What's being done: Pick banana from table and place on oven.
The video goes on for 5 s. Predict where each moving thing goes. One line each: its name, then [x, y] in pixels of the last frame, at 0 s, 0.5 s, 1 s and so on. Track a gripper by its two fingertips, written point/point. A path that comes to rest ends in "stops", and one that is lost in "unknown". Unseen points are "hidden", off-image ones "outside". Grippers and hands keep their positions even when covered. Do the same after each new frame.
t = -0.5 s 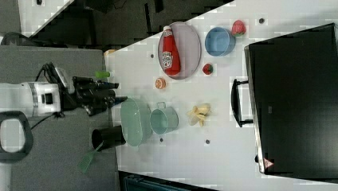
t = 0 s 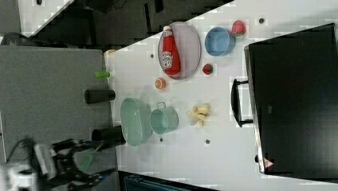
peeled yellow toy banana: [200, 114] [200, 114] [200, 114] [200, 114] [200, 113] [201, 110] [199, 106] [187, 102] [174, 97] [179, 95] [258, 105]
black two-finger robot gripper: [102, 143]/[116, 170] [129, 127]/[142, 150] [155, 111]/[168, 131] [180, 99]/[192, 114] [189, 106]/[200, 122] [195, 110]/[204, 121] [193, 108]/[200, 114] [180, 103]/[187, 111] [166, 98]/[174, 108] [171, 96]/[179, 108] [248, 107]/[259, 120]

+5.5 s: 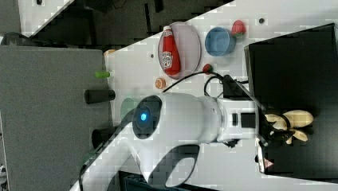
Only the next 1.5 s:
black two-finger robot gripper: [276, 111]/[295, 133] [219, 108]/[244, 132] [166, 105]/[188, 127] [114, 101]/[128, 121]

